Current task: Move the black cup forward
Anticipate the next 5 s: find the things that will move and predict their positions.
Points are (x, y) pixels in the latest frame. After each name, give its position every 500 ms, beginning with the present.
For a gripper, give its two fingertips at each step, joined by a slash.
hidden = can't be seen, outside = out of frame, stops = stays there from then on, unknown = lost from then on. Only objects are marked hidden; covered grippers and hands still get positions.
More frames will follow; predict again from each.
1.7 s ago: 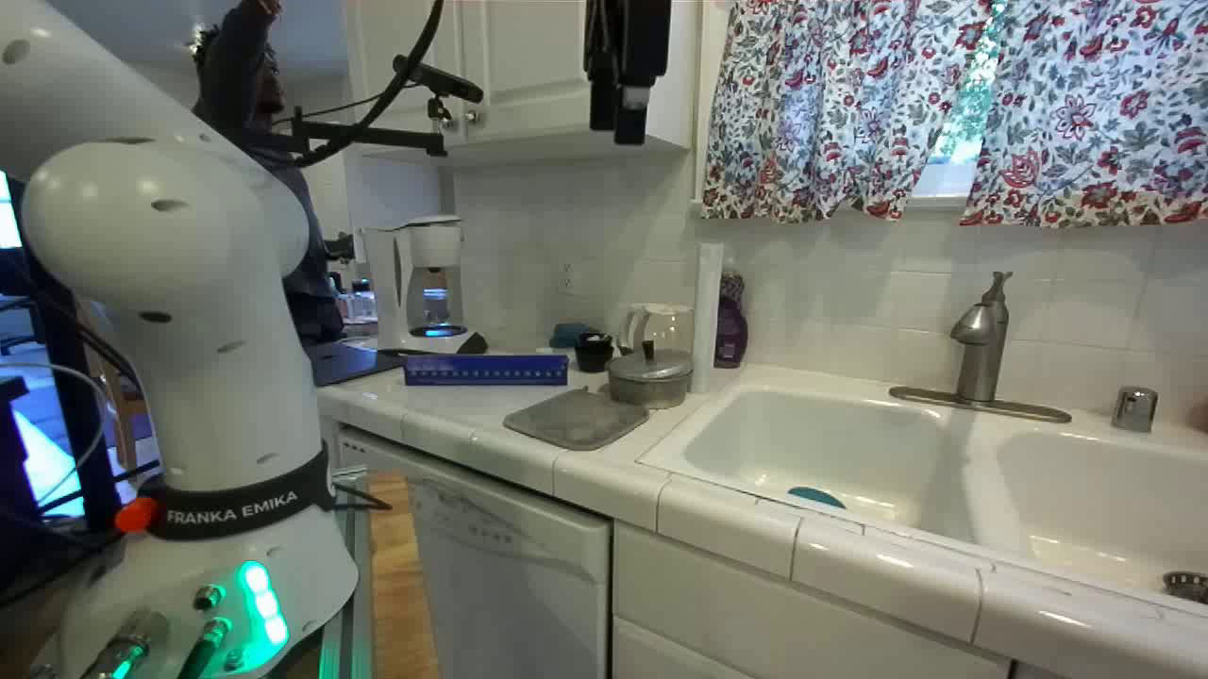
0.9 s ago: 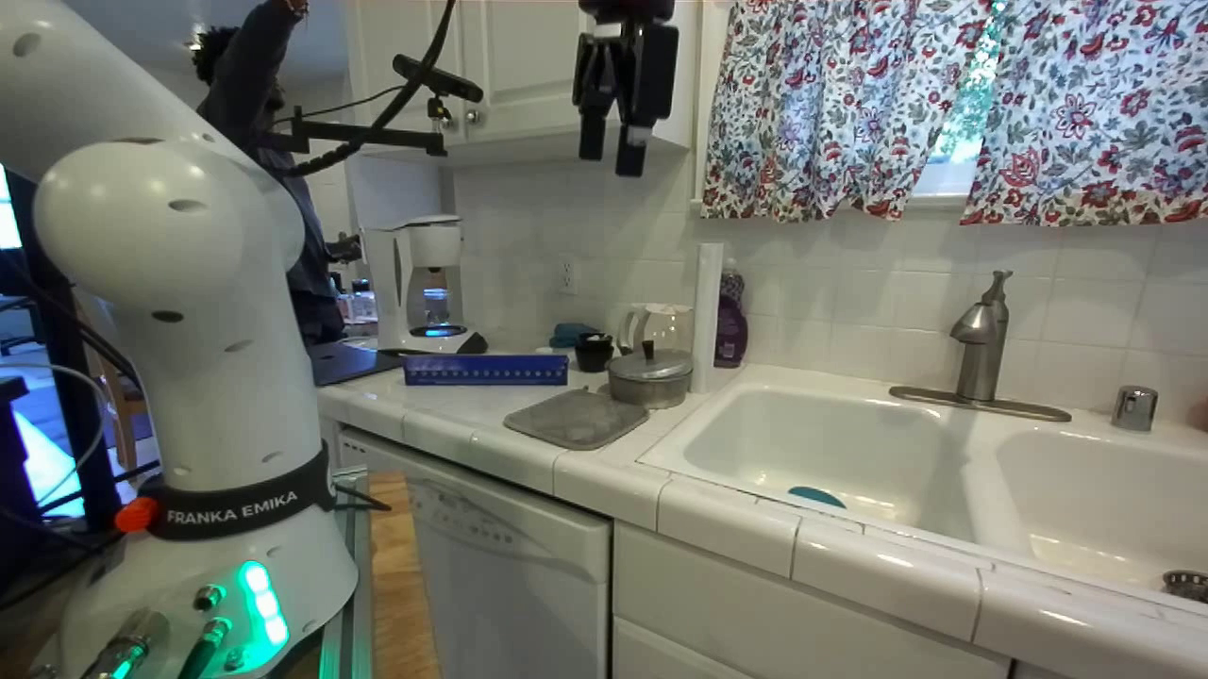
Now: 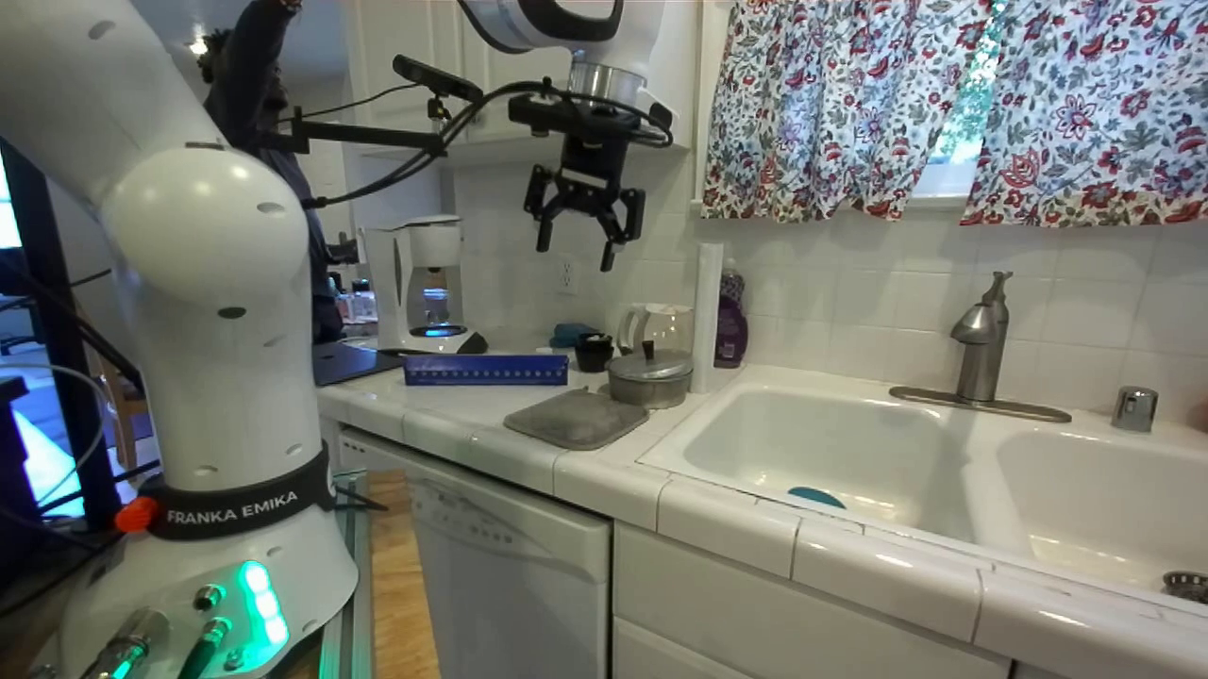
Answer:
gripper: (606, 270)/(547, 253) (600, 294)/(542, 282) (591, 282)/(538, 276) (593, 283)/(540, 277) (587, 300)/(539, 301) (591, 298)/(550, 305) (597, 301)/(560, 308) (597, 299)/(560, 306) (596, 303)/(559, 313) (599, 309)/(563, 320) (605, 313)/(570, 324)

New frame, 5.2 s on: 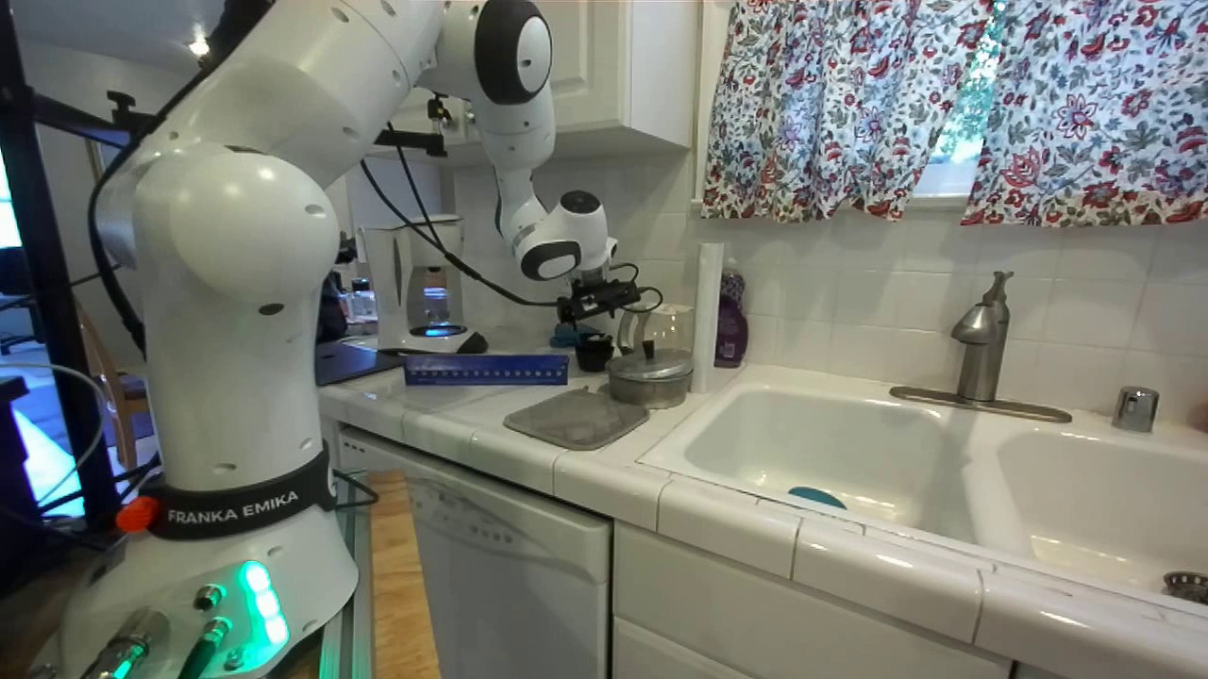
black cup: (593, 353) (593, 353) (593, 353) (593, 353) (593, 353) (590, 351) (586, 341) (587, 318) (586, 314) (580, 317) (570, 323)
gripper: (611, 315)/(576, 327) (609, 319)/(585, 328) (606, 324)/(593, 328) (609, 325)/(591, 332) (613, 329)/(594, 335) (603, 335)/(598, 336) (597, 326)/(596, 326) (599, 305)/(598, 306) (583, 293)/(582, 294) (593, 299)/(591, 299) (578, 306)/(576, 307)

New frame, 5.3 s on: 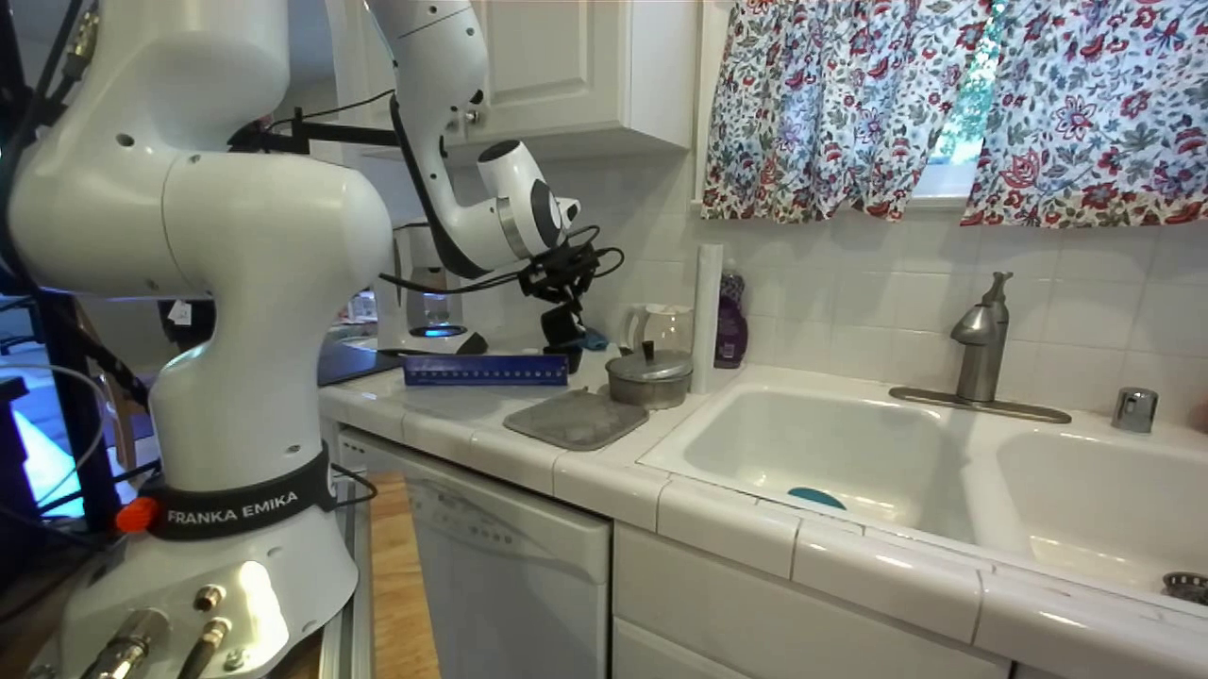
black cup: (562, 326) (562, 326) (562, 326) (562, 326) (562, 330) (561, 355) (537, 370) (520, 379) stops
gripper: (578, 306)/(576, 307) (578, 306)/(576, 307) (578, 306)/(576, 307) (578, 306)/(576, 307) (578, 311)/(576, 312) (574, 338)/(572, 339) (549, 351)/(548, 352) (513, 356)/(511, 358) (498, 351)/(496, 352) stops

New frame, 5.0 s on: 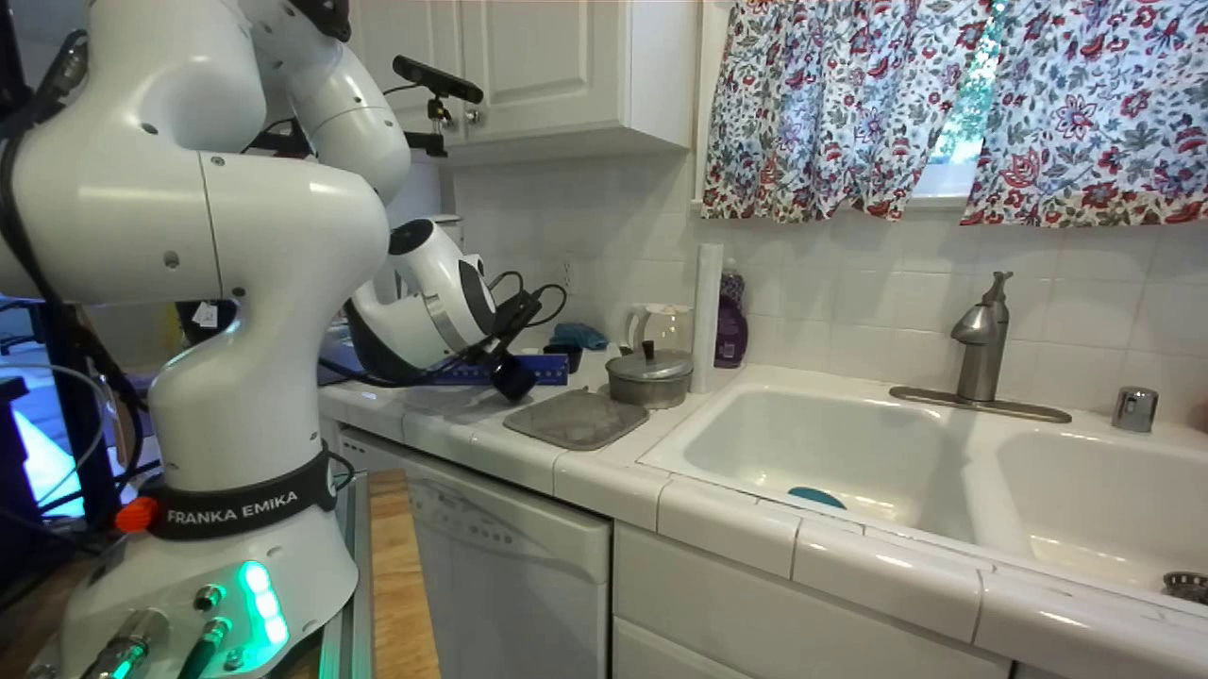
black cup: (511, 379) (506, 369) (494, 375) (483, 381) stops
gripper: (503, 355)/(502, 357) (496, 345)/(495, 347) (472, 339)/(471, 341) (476, 339)/(468, 361) (468, 317)/(454, 358) (469, 305)/(450, 344) (465, 299)/(439, 334) (475, 295)/(443, 324) (501, 325)/(460, 346) (506, 344)/(462, 363) (495, 343)/(450, 362)

